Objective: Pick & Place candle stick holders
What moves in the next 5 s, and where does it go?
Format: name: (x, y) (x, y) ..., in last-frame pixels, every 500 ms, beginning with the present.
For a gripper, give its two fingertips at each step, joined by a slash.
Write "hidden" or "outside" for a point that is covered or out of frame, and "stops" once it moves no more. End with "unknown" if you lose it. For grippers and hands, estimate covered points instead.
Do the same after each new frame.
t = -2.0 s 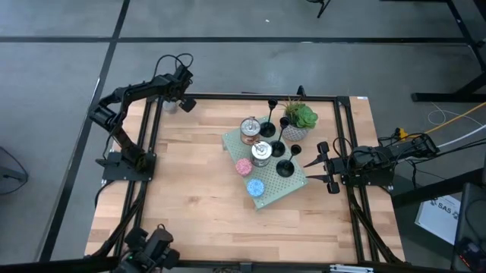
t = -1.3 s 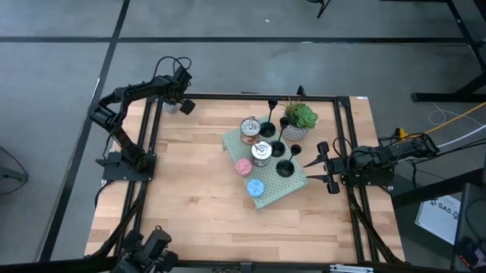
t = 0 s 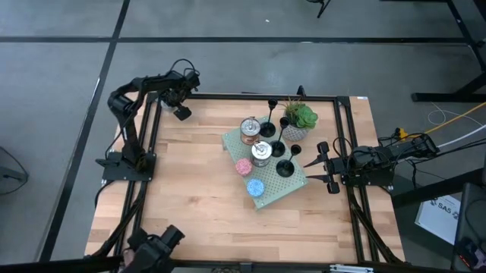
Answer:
gray glass candle holder: (169, 105) (172, 105) (182, 109) (192, 112) (194, 114) (194, 114) (194, 115) (196, 124) (198, 155) (208, 175) (218, 195)
robot's left gripper: (166, 103)/(174, 114) (173, 108)/(181, 118) (193, 121)/(197, 132) (203, 108)/(207, 118) (192, 101)/(200, 111) (193, 112)/(201, 121) (194, 115)/(201, 124) (198, 122)/(203, 131) (198, 150)/(204, 160) (214, 179)/(215, 194) (224, 193)/(227, 208)

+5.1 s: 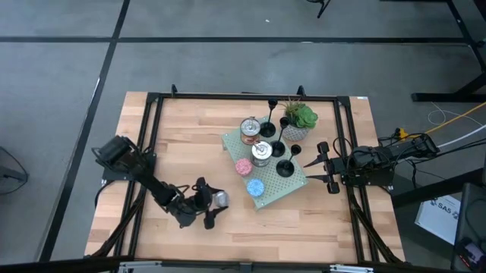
robot's left gripper: (225, 192)/(228, 207) (225, 188)/(230, 203) (226, 188)/(230, 203) (226, 190)/(230, 205) (222, 194)/(223, 210) (222, 193)/(222, 209) (215, 197)/(214, 213) (214, 196)/(213, 212) (215, 192)/(214, 212) (219, 193)/(219, 213) (223, 192)/(223, 210)

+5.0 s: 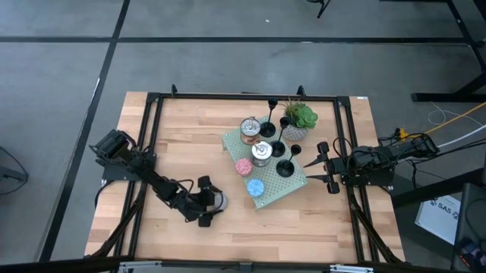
gray glass candle holder: (219, 202) (221, 199) (215, 181) (218, 156) (226, 145) (229, 145) (231, 146) stops
robot's left gripper: (223, 192)/(223, 210) (224, 192)/(225, 207) (217, 176)/(220, 190) (220, 152)/(224, 165) (228, 137)/(232, 150) (235, 141)/(238, 155) (235, 135)/(239, 151) (235, 130)/(240, 146) (222, 125)/(227, 142) (203, 139)/(205, 156) (195, 143)/(195, 159)

